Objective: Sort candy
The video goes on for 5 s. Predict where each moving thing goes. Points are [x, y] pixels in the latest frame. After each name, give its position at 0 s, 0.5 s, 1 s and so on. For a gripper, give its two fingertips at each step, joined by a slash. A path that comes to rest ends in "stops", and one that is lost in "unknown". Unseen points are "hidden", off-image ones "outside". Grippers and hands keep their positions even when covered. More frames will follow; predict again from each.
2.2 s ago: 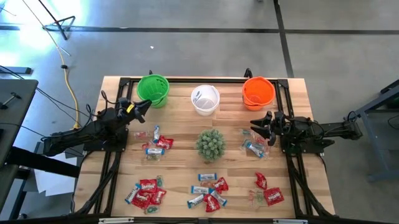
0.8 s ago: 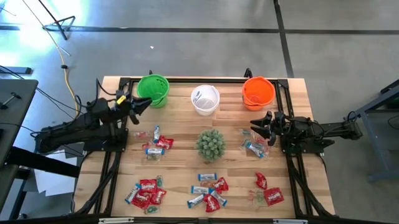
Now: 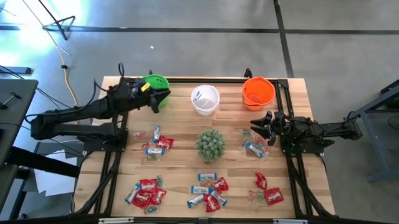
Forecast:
robot's left gripper: [170, 89]/[171, 91] [177, 89]/[178, 90] [181, 84]/[182, 85] [181, 85]/[183, 86] [183, 85]/[183, 86] [181, 82]/[180, 84] [181, 86]/[179, 88] [180, 86]/[179, 88] [181, 87]/[179, 89] stops
robot's right gripper: [250, 127]/[250, 122] [251, 122]/[251, 118] [252, 120]/[251, 118] [256, 122]/[253, 122] [264, 126]/[267, 123] [269, 137]/[273, 132] [264, 140]/[268, 135] [263, 127]/[268, 122] [261, 130]/[264, 124] [267, 134]/[271, 128] [263, 140]/[267, 135]

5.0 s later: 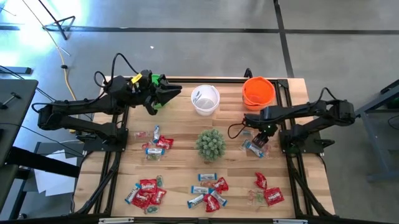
robot's right gripper: [263, 140]/[267, 135] [263, 139]/[267, 135] [263, 138]/[266, 134] [264, 136]/[268, 132] [264, 137]/[267, 134] [266, 134]/[266, 134] [252, 107]/[252, 107] [259, 90]/[260, 90] [257, 96]/[262, 94] [259, 118]/[263, 114] [260, 134]/[264, 130]

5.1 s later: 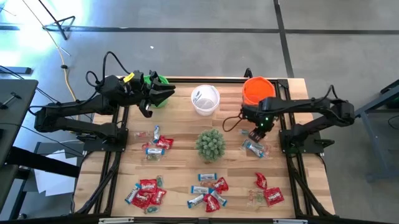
red clear-wrapped candy: [259, 135] hidden hidden hidden hidden hidden hidden hidden [254, 100] stops
robot's left gripper: [175, 88]/[174, 91] [175, 88]/[174, 91] [175, 88]/[174, 91] [176, 88]/[175, 92] [176, 87]/[176, 90] [167, 90]/[166, 93] [159, 89]/[158, 92] [159, 83]/[159, 87] stops
robot's right gripper: [260, 137]/[264, 133] [258, 139]/[262, 136] [260, 138]/[260, 138] [257, 126]/[257, 126] [256, 90]/[256, 89] [255, 89]/[260, 88] [248, 116]/[253, 113] [243, 124]/[247, 120] [244, 134]/[248, 130] [243, 131]/[246, 126] [243, 131]/[246, 126]

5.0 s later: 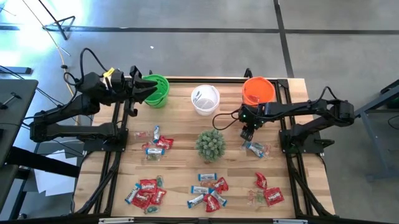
robot's left gripper: [157, 84]/[157, 88] [157, 85]/[157, 89] [158, 85]/[157, 89] [158, 85]/[157, 89] [158, 85]/[157, 89] [157, 83]/[157, 87] [158, 83]/[158, 87] [159, 85]/[159, 88] [159, 87]/[159, 91] [152, 87]/[151, 90] [149, 86]/[149, 89]
robot's right gripper: [243, 131]/[246, 126] [245, 134]/[247, 129] [245, 134]/[247, 130] [247, 135]/[247, 135] [249, 129]/[249, 129] [254, 94]/[254, 94] [260, 90]/[264, 88] [259, 107]/[263, 104] [247, 128]/[251, 125] [245, 143]/[250, 142] [242, 143]/[246, 145]

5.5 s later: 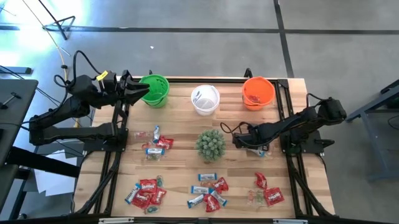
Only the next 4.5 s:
robot's left gripper: [149, 86]/[149, 90] [149, 85]/[148, 89] [148, 84]/[148, 87] [148, 82]/[148, 86] [146, 80]/[147, 84] [147, 80]/[147, 84] [146, 78]/[146, 81] stops
robot's right gripper: [245, 143]/[248, 144] [248, 144]/[248, 144] [248, 140]/[248, 140] [255, 119]/[255, 119] [266, 94]/[266, 94] [265, 84]/[265, 84] [266, 87]/[266, 87] [261, 92]/[267, 90] [259, 118]/[264, 116] [258, 131]/[263, 127]

